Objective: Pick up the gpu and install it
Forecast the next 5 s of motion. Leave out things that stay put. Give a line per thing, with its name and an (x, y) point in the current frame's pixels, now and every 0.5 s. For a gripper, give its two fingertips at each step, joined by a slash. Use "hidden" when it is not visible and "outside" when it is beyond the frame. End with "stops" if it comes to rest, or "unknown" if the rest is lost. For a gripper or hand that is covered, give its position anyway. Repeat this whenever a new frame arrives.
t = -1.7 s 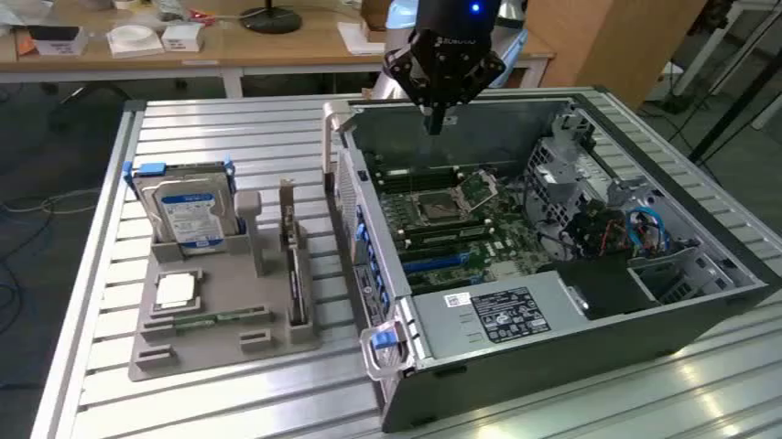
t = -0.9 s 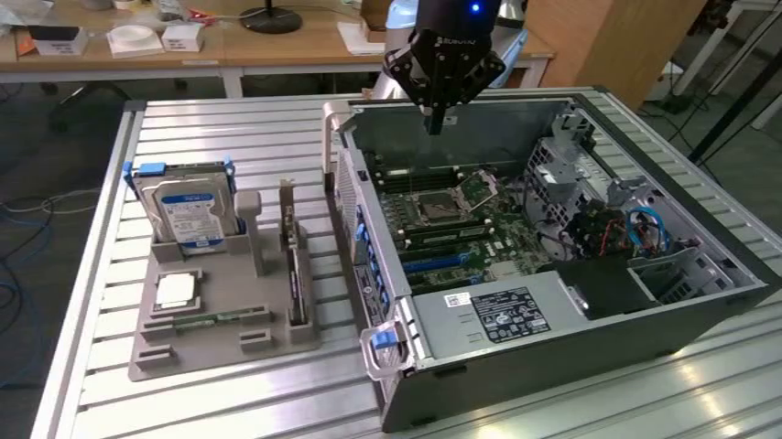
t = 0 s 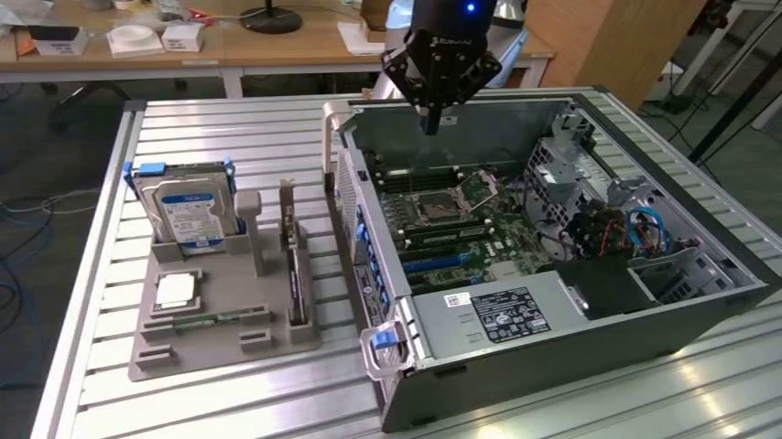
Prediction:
gripper: (428, 131)/(428, 131) (423, 131)/(422, 131) (418, 132)/(417, 132) (413, 132)/(412, 132) (407, 133)/(407, 133) (401, 133)/(401, 133) (396, 134)/(395, 134) (391, 134)/(390, 134) (387, 135)/(386, 135) (383, 135)/(382, 135) (379, 135)/(378, 135)

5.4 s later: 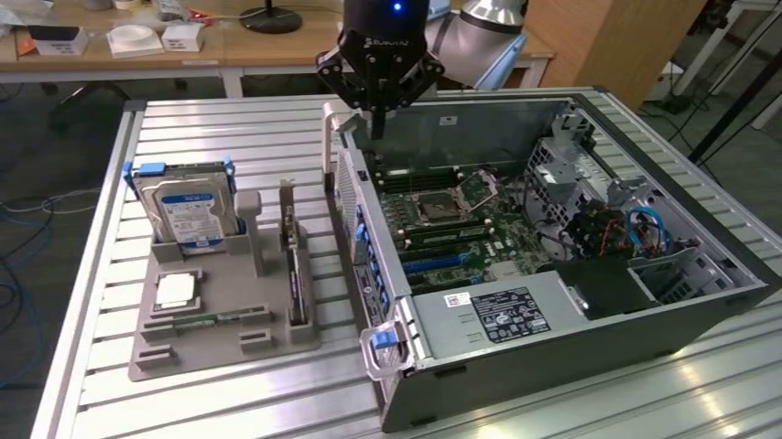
gripper: (375, 136)/(375, 136) (371, 136)/(370, 136) (366, 136)/(365, 136) (361, 137)/(360, 137) (355, 137)/(355, 137) (350, 138)/(349, 138) (345, 138)/(345, 138) (340, 139)/(339, 139) (335, 139)/(335, 139) (330, 139)/(329, 139) (324, 140)/(323, 140)

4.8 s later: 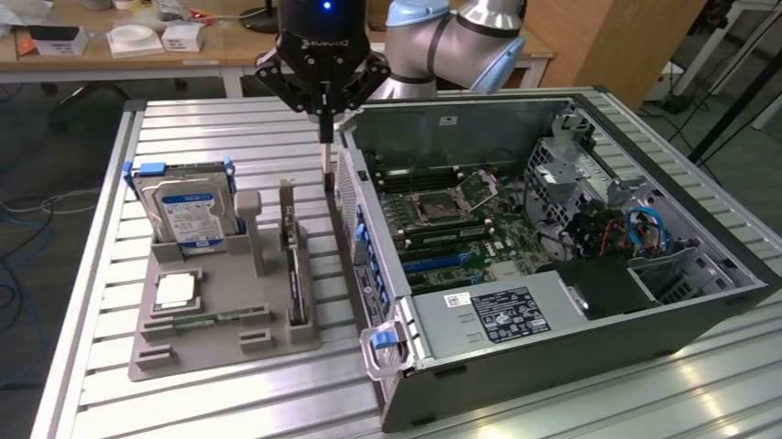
gripper: (326, 140)/(326, 140) (320, 140)/(319, 140) (313, 141)/(313, 141) (306, 141)/(305, 141) (298, 142)/(298, 142) (291, 143)/(291, 143) (284, 143)/(284, 143) (278, 144)/(278, 144) (272, 144)/(272, 144) (267, 145)/(266, 145) (261, 145)/(260, 145)

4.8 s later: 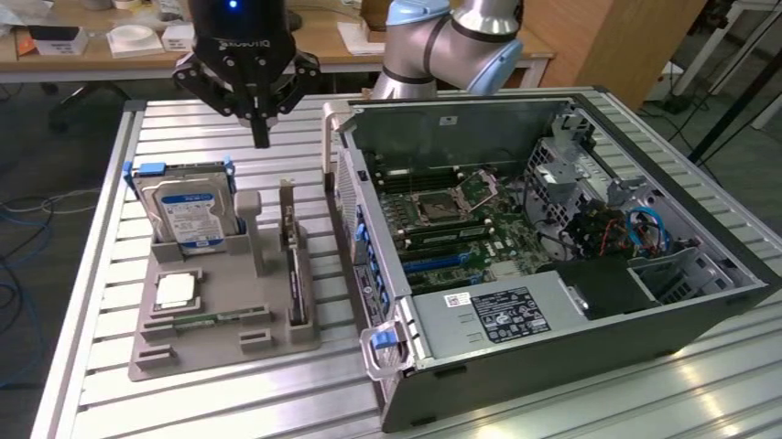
gripper: (263, 145)/(263, 145) (258, 145)/(257, 145) (254, 146)/(254, 146) (256, 145)/(255, 145) (259, 145)/(258, 145) (259, 145)/(258, 145) (259, 145)/(258, 145) (264, 145)/(253, 146) (275, 144)/(241, 145) stops

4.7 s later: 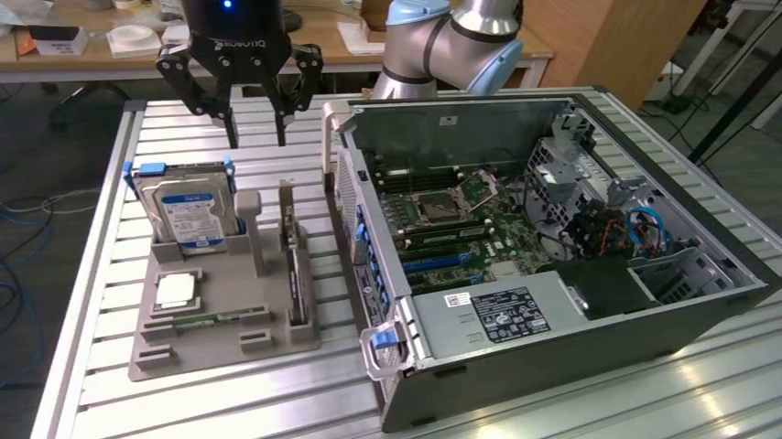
gripper: (279, 143)/(237, 145) (279, 143)/(237, 145) (279, 143)/(237, 145) (282, 143)/(240, 145) (288, 144)/(246, 146) (290, 146)/(248, 148) (290, 147)/(248, 149) (291, 149)/(249, 151) stops

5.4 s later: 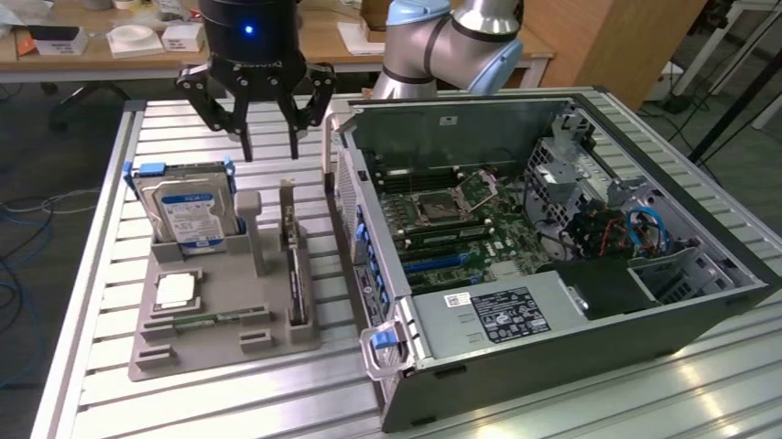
gripper: (292, 155)/(251, 157) (295, 158)/(254, 160) (298, 161)/(256, 163) (300, 164)/(259, 166) (301, 167)/(260, 170) (303, 171)/(262, 173) (305, 175)/(264, 177) (307, 179)/(265, 181) (308, 182)/(267, 185) (310, 185)/(269, 188) (311, 188)/(270, 191)

